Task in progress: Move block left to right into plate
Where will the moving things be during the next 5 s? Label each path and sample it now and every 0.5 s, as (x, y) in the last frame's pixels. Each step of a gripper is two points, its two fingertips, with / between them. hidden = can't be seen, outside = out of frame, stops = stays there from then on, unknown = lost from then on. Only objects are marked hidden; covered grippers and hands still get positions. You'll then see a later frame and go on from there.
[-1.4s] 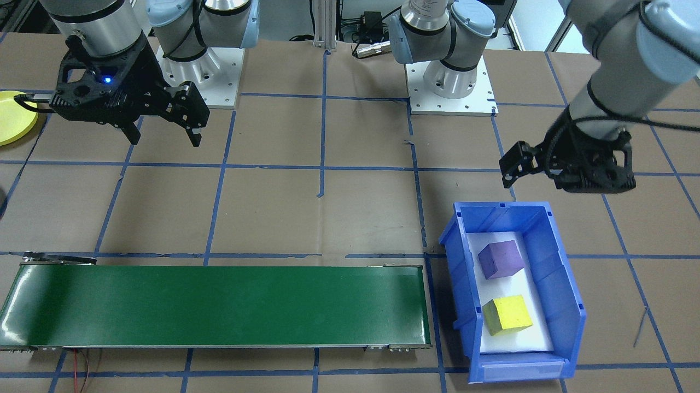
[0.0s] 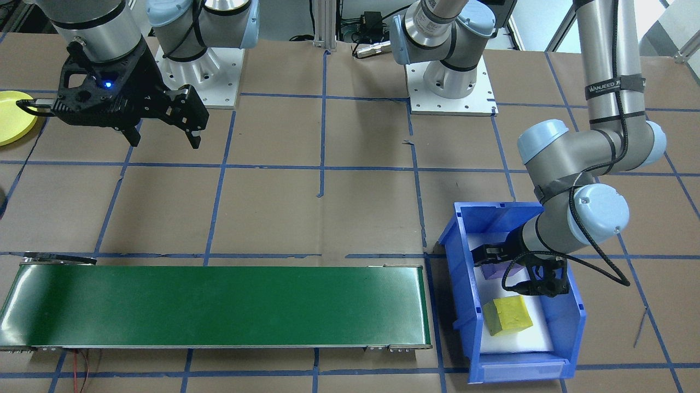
purple cube: (501, 260) (495, 254) (490, 247) (474, 249) (418, 279) (381, 293) (362, 295) (344, 295) (327, 295) (310, 295) (293, 295)
robot's left gripper: (501, 264)/(486, 264) (508, 271)/(502, 271) (528, 250)/(520, 249) (471, 254)/(464, 252) (425, 293)/(384, 282) (418, 292)/(371, 280) (481, 285)/(430, 278) (547, 286)/(501, 286) (544, 308)/(503, 314) (526, 317)/(496, 322) (518, 321)/(501, 323)

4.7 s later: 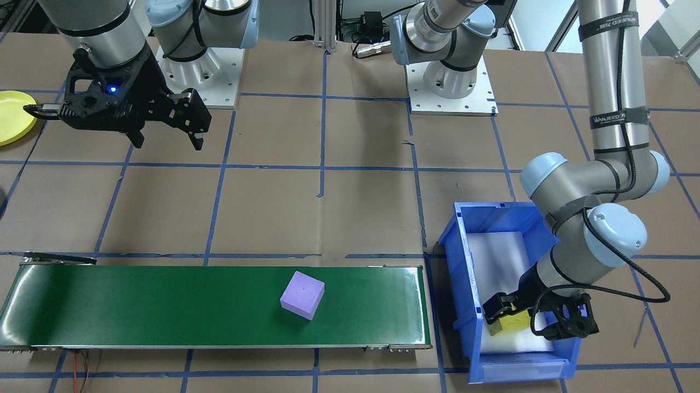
purple cube: (302, 295) (285, 295) (268, 296) (250, 296) (233, 296) (216, 296) (199, 296) (181, 296) (163, 296) (146, 296) (129, 296)
yellow cube: (507, 316) (519, 304) (501, 294) (422, 286) (400, 285) (381, 286) (363, 286) (346, 286) (329, 286) (312, 286) (295, 287)
robot's left gripper: (513, 319)/(497, 321) (536, 318)/(517, 318) (508, 298)/(485, 294) (432, 290)/(408, 281) (423, 292)/(380, 275) (450, 274)/(402, 258) (502, 178)/(449, 167) (528, 124)/(474, 118) (529, 121)/(475, 115) (524, 123)/(471, 116) (521, 128)/(468, 121)
robot's right gripper: (198, 146)/(143, 144) (199, 146)/(144, 144) (199, 146)/(144, 144) (199, 147)/(144, 145) (199, 147)/(144, 145) (199, 147)/(145, 145) (199, 146)/(145, 145) (186, 157)/(130, 154) (128, 213)/(78, 202) (90, 290)/(48, 266) (82, 315)/(46, 289)

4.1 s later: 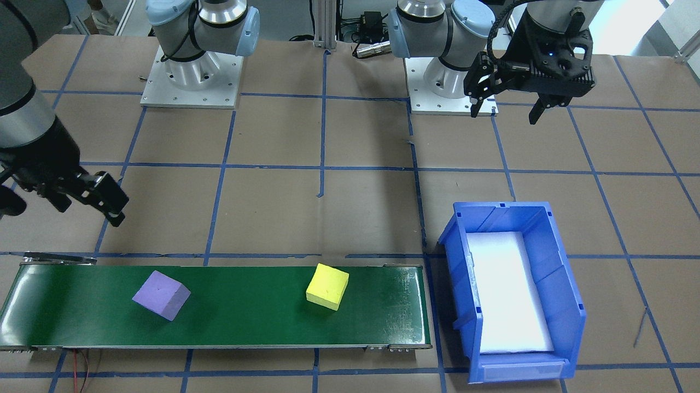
purple cube: (161, 296) (144, 296) (127, 296) (110, 296) (92, 297) (74, 298) (26, 291) hidden hidden hidden hidden
yellow cube: (327, 286) (310, 286) (293, 287) (276, 287) (260, 287) (243, 287) (227, 287) (210, 287) (193, 287) (176, 287) (159, 287)
robot's left gripper: (530, 121)/(475, 115) (523, 124)/(470, 117) (520, 129)/(467, 121) (516, 133)/(463, 125) (517, 140)/(464, 133) (517, 141)/(464, 135) (517, 140)/(464, 136) (521, 135)/(468, 132) (531, 130)/(477, 130) stops
robot's right gripper: (122, 221)/(72, 208) (87, 296)/(47, 271) (83, 315)/(47, 289) (91, 310)/(57, 284) (107, 305)/(78, 282) (96, 295)/(85, 286) (44, 294)/(35, 285) outside outside outside outside

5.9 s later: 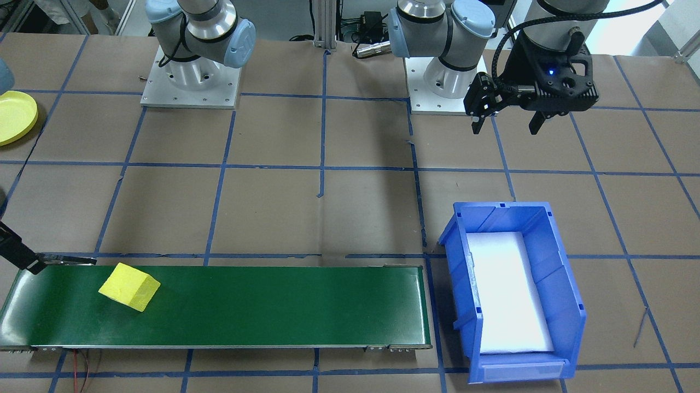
yellow cube: (129, 287) (112, 287) (98, 287) (83, 287) (69, 285) (54, 278) (46, 274) hidden hidden hidden hidden
robot's right gripper: (40, 270)/(13, 244) (49, 271)/(22, 246) (62, 288)/(39, 262) (79, 307)/(56, 282) (86, 305)/(67, 287) (81, 296)/(68, 285) (36, 258)/(25, 245) outside outside outside outside

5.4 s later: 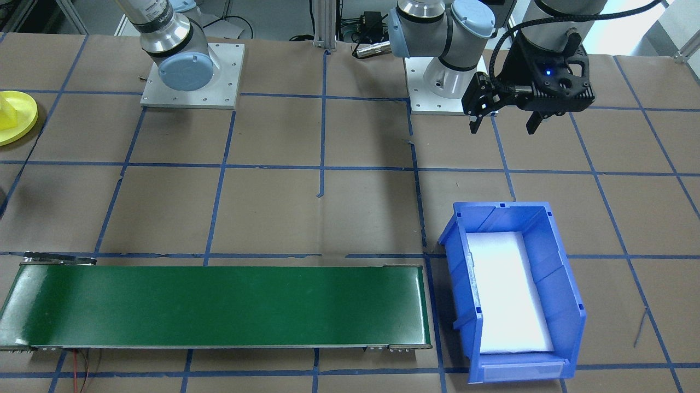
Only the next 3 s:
robot's right gripper: outside outside outside (73, 177)/(19, 179) (161, 171)/(107, 169) (214, 165)/(164, 153) (213, 165)/(163, 152)

